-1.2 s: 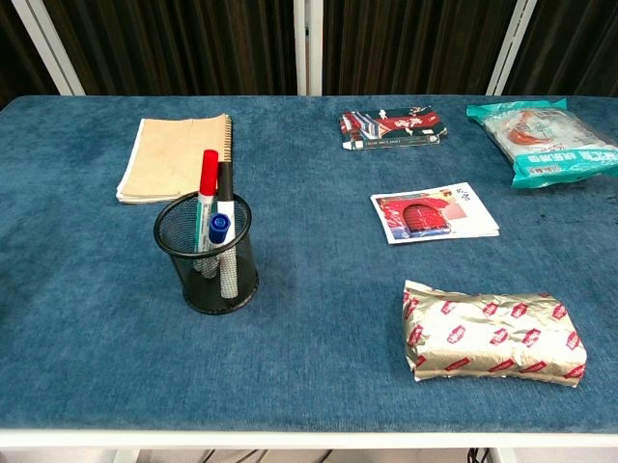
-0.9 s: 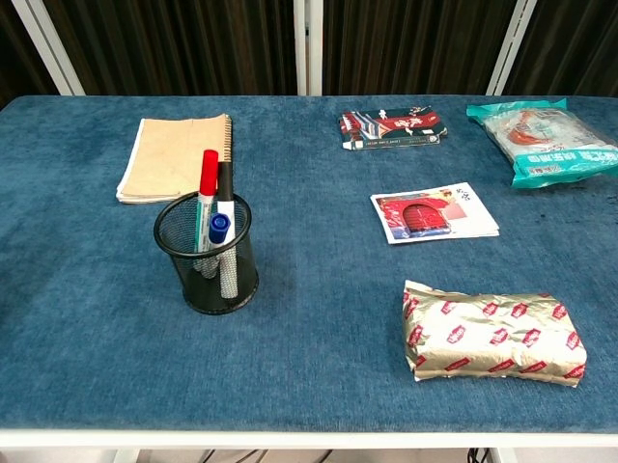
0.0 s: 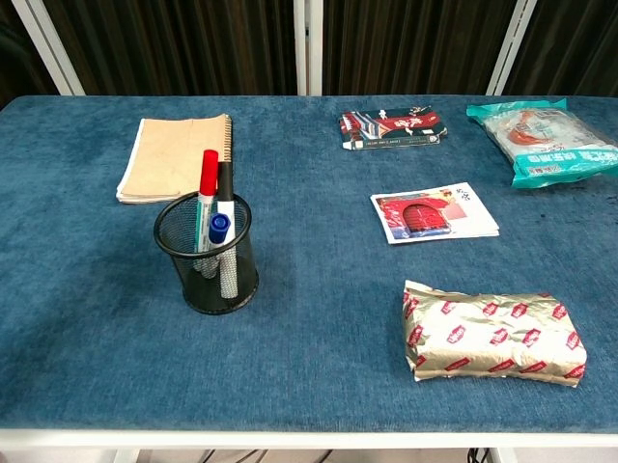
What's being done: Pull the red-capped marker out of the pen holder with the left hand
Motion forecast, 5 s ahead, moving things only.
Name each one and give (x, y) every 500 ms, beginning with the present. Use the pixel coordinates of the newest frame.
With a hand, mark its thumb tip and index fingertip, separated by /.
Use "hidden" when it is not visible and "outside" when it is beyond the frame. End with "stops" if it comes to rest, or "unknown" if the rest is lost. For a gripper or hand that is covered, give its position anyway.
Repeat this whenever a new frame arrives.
red-capped marker: (205, 209) (205, 209) (205, 209) (205, 209) (204, 209) (202, 209) (203, 207) (209, 201) (167, 101) (109, 102) (82, 168)
black-capped marker: (227, 230) (227, 230) (227, 230) (227, 230) (227, 230) (226, 230) (225, 230) (227, 230) (222, 231) (213, 231) (214, 231)
left robot hand: outside (118, 184)/(183, 114) (189, 186)/(236, 146) (198, 183)/(234, 152) (197, 182)/(222, 159) (199, 177)/(217, 159) (198, 169)/(214, 157) (198, 160)/(212, 149) outside (57, 112)/(69, 99) (49, 132)/(59, 120)

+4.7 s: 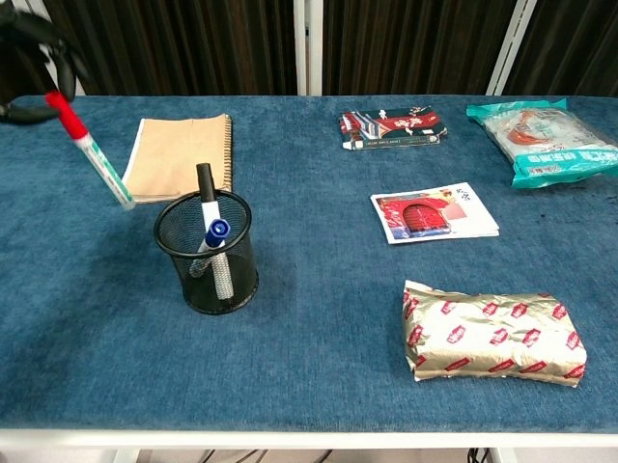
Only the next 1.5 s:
red-capped marker: (91, 150) (74, 184) (75, 200) (82, 204)
left robot hand: (57, 112)/(69, 99) (42, 150)/(51, 139) outside outside

